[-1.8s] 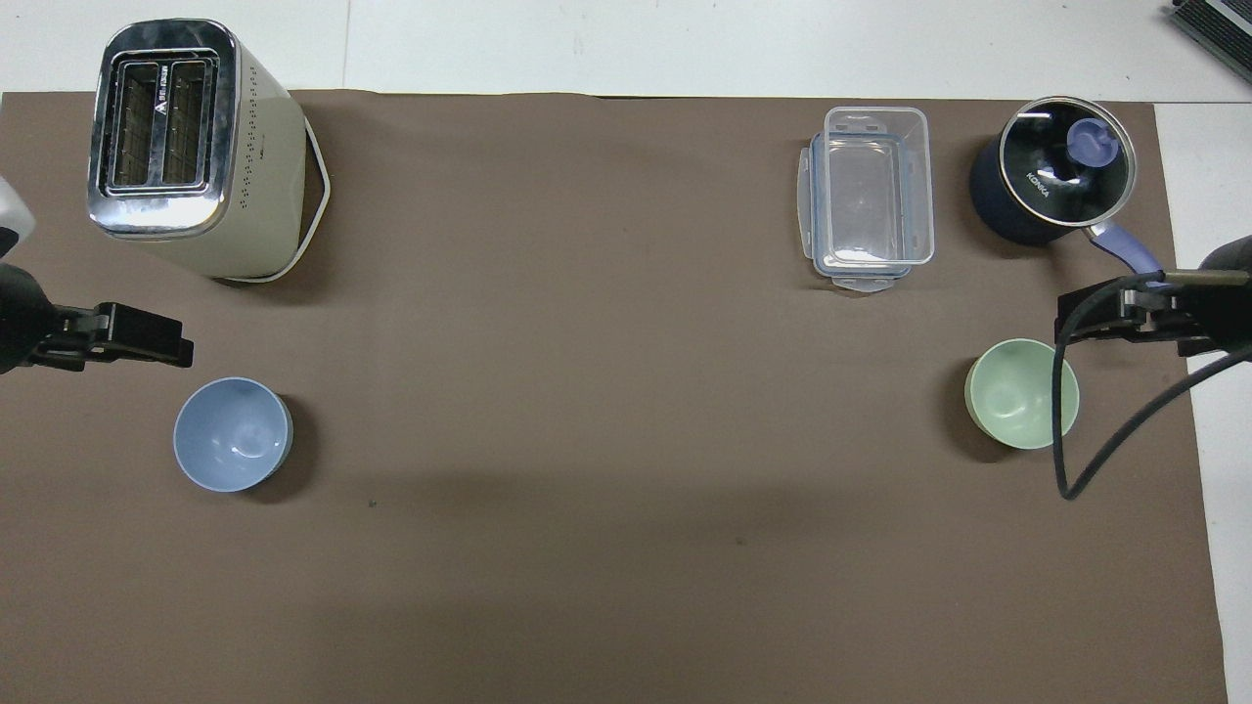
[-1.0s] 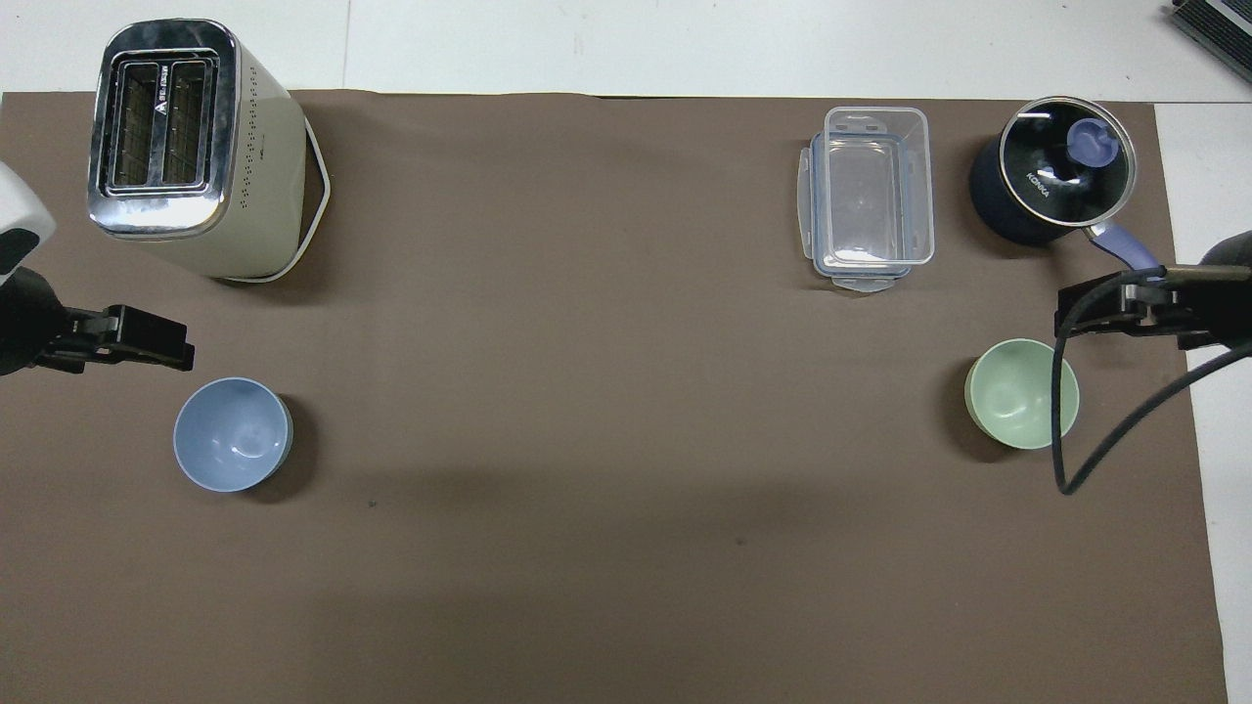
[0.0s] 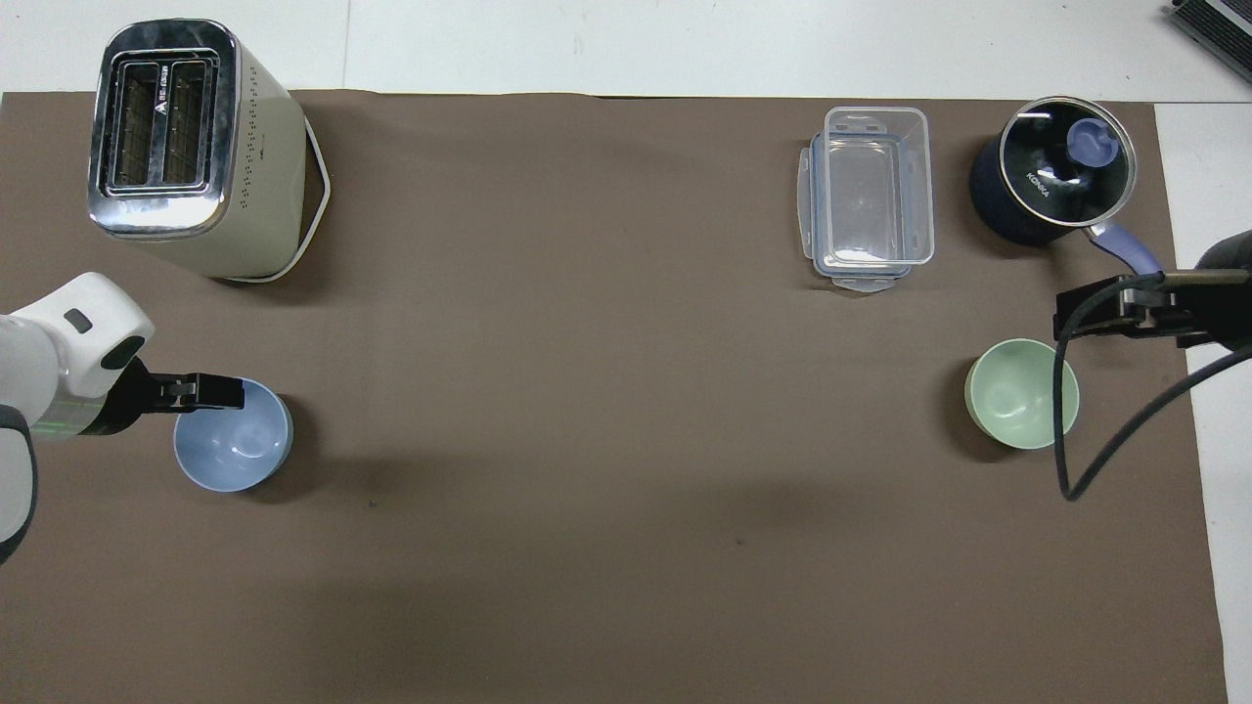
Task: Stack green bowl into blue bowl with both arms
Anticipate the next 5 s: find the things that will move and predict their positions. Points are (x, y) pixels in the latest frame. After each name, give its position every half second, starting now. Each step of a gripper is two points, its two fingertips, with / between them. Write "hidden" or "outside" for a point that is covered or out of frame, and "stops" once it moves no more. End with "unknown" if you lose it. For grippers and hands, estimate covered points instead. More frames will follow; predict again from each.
blue bowl: (233, 434) (233, 434) (235, 433) (230, 432) (242, 419) (365, 427) (501, 464) (561, 486) (587, 497) stops
green bowl: (1021, 393) (1021, 393) (1021, 393) (1021, 393) (1021, 393) (1021, 393) (1021, 393) (1021, 393) (1021, 394) (1011, 400) (933, 430)
robot's left gripper: (231, 398)/(147, 403) (200, 428)/(122, 429) (212, 447)/(160, 449) (185, 440)/(182, 440) (181, 419)/(177, 419) (315, 420)/(311, 420) (454, 460)/(450, 460) (553, 488)/(531, 490) (455, 392)/(381, 404) (272, 350)/(185, 355) (195, 351)/(89, 350)
robot's right gripper: (1179, 333)/(1062, 327) (1178, 333)/(1062, 328) (1178, 333)/(1062, 328) (1204, 330)/(1088, 323) (1250, 332)/(1146, 322) (1196, 355)/(1108, 345) (1123, 374)/(1050, 364) (1099, 398)/(1034, 390) (1067, 400)/(1049, 398) (1067, 407)/(1063, 406) (1005, 425)/(1001, 426)

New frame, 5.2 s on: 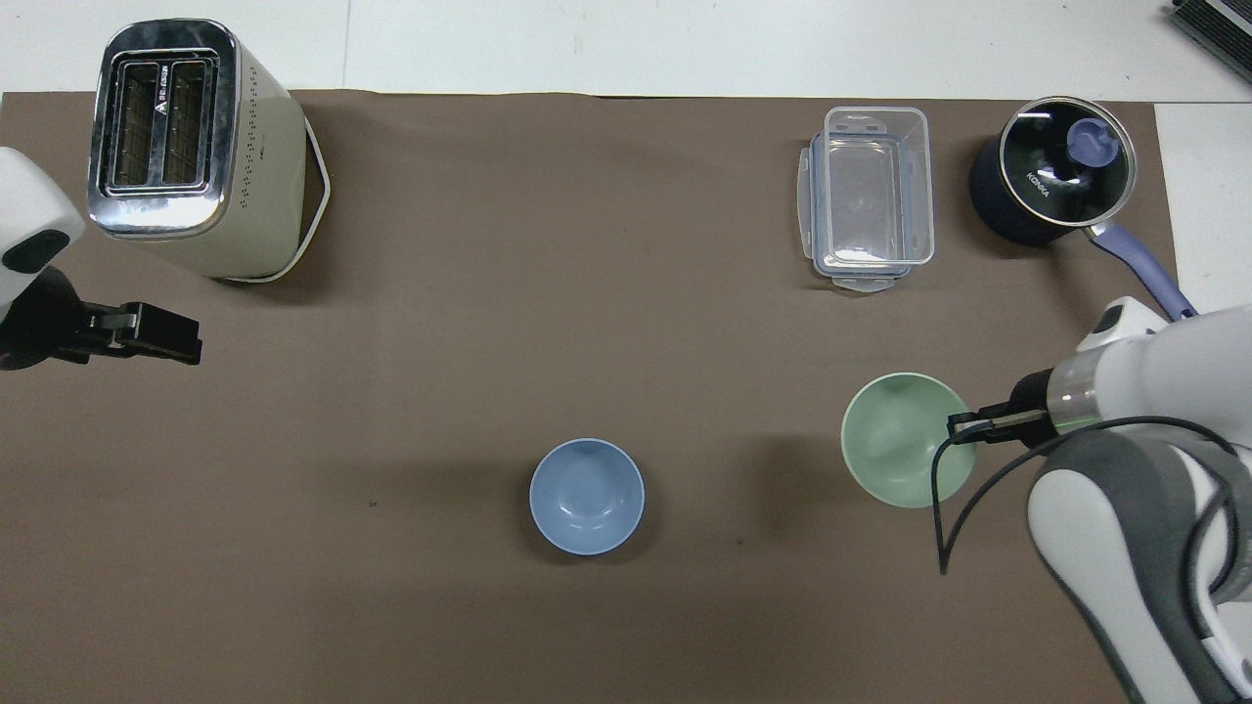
green bowl: (908, 440) (737, 468) (616, 502) (583, 493) stops
robot's right gripper: (957, 431)/(953, 432) (801, 451)/(797, 452) (670, 492)/(666, 492) (637, 483)/(633, 483) (647, 478)/(618, 483) (716, 452)/(648, 457) (894, 391)/(806, 385) (1074, 317)/(966, 303) (1108, 299)/(997, 285) (1131, 311)/(1021, 302) (1130, 328)/(1020, 319)

